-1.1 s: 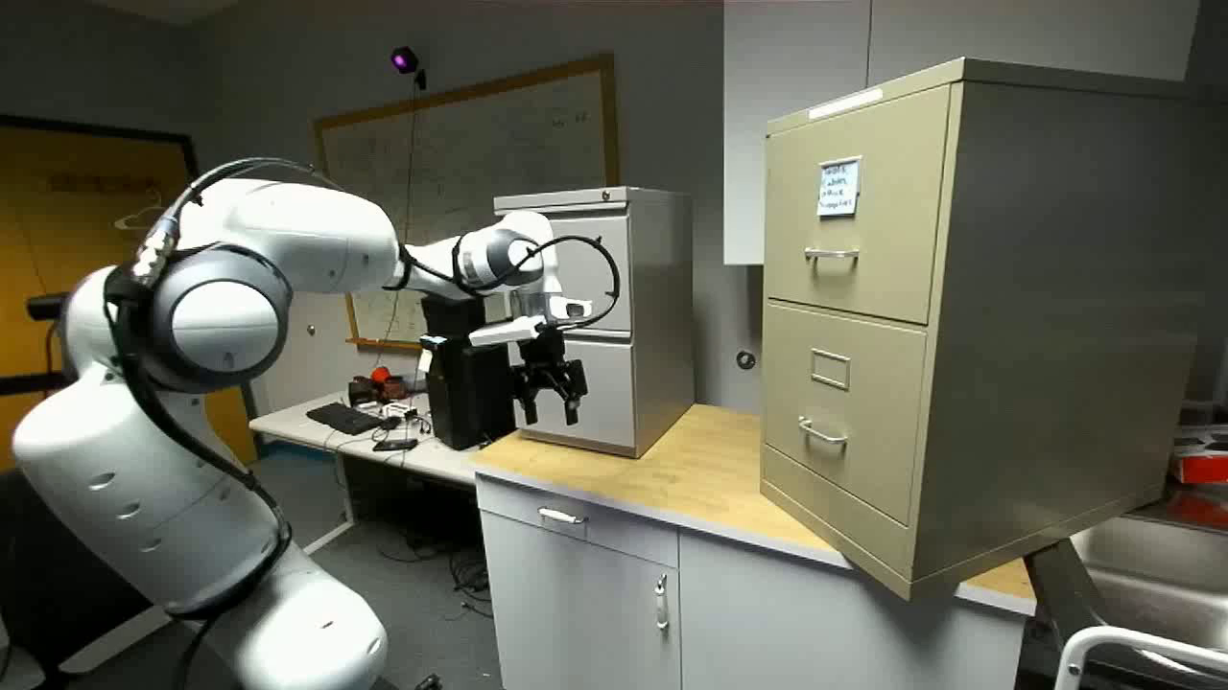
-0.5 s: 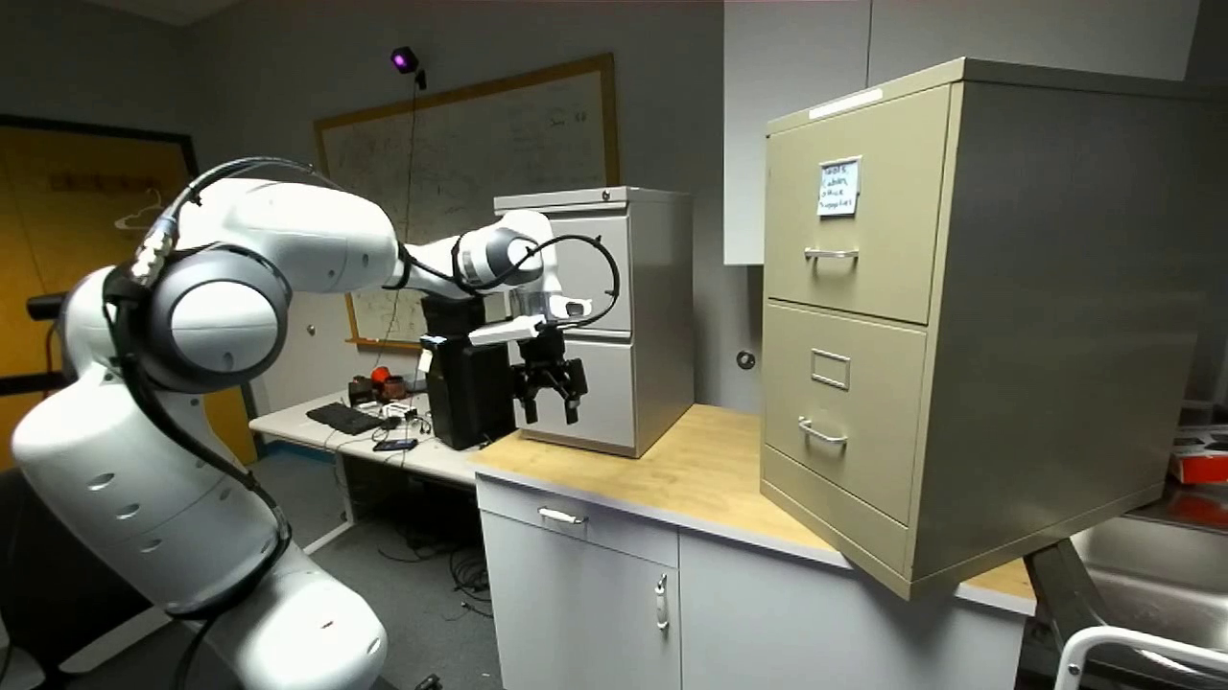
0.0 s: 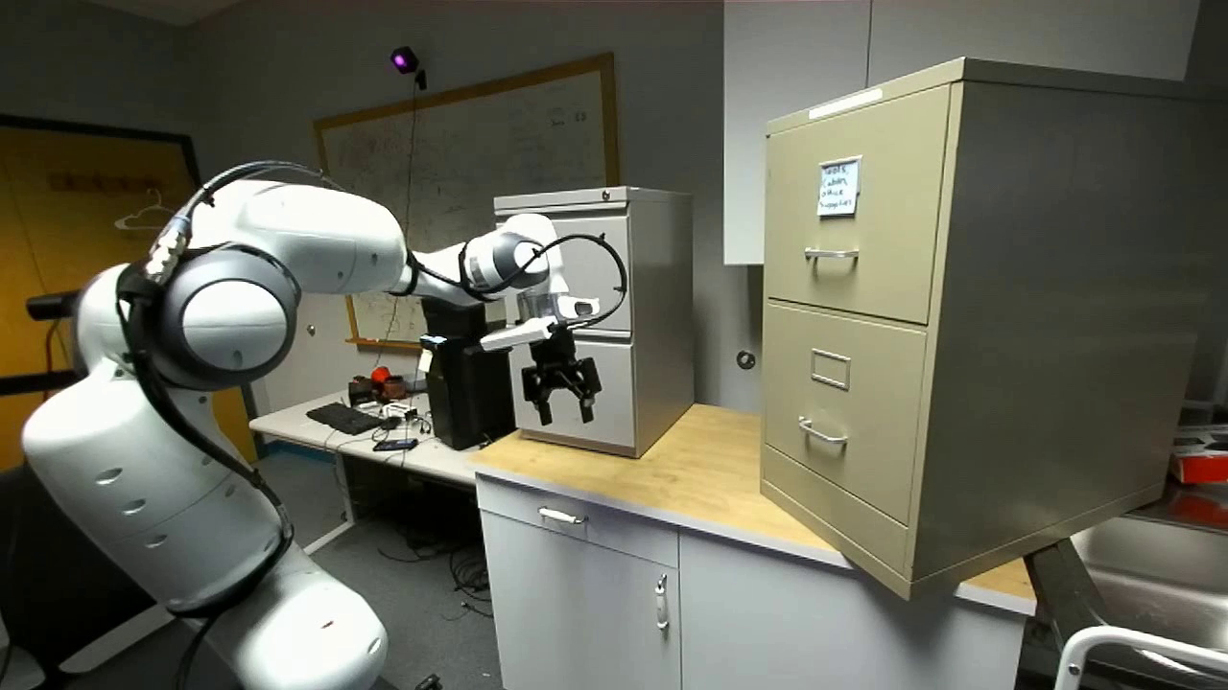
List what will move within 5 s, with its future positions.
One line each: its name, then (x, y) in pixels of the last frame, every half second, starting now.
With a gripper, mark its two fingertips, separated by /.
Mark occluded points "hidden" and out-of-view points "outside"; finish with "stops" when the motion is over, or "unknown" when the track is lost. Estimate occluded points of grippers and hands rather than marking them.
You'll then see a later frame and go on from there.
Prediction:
gripper: (588, 421)/(549, 424) (658, 404)/(619, 420) (727, 377)/(690, 399) (777, 377)/(737, 398) (796, 410)/(753, 424) (810, 422)/(766, 432) (818, 427)/(774, 438) (819, 435)/(778, 444) (819, 434)/(802, 438) (813, 434)/(802, 436) (806, 434)/(796, 437)

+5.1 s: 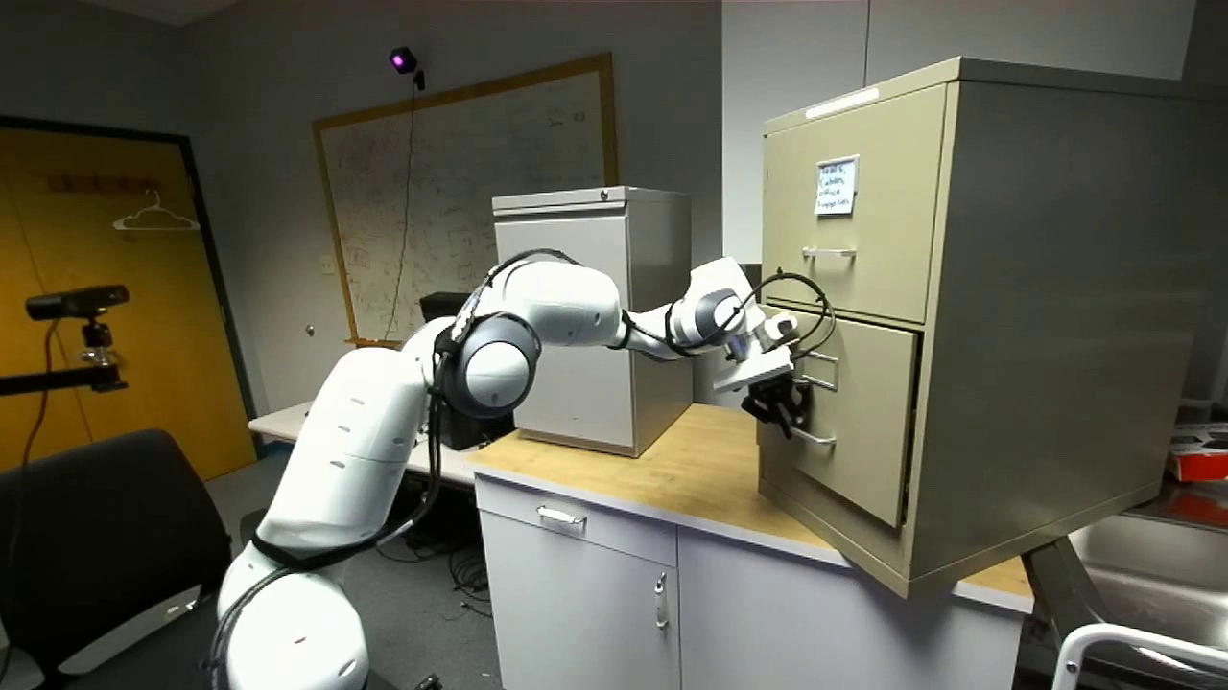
beige filing cabinet drawer with empty label holder: (837, 408) (829, 413) (820, 418) (807, 424) (790, 431) (770, 439) (749, 447) (734, 453) stops
gripper: (803, 435)/(793, 437) (788, 438)/(779, 441) (768, 443)/(759, 446) (741, 450)/(732, 452) (707, 458)/(698, 460) (665, 468)/(656, 470) (619, 479)/(592, 487) (587, 486)/(547, 502) stops

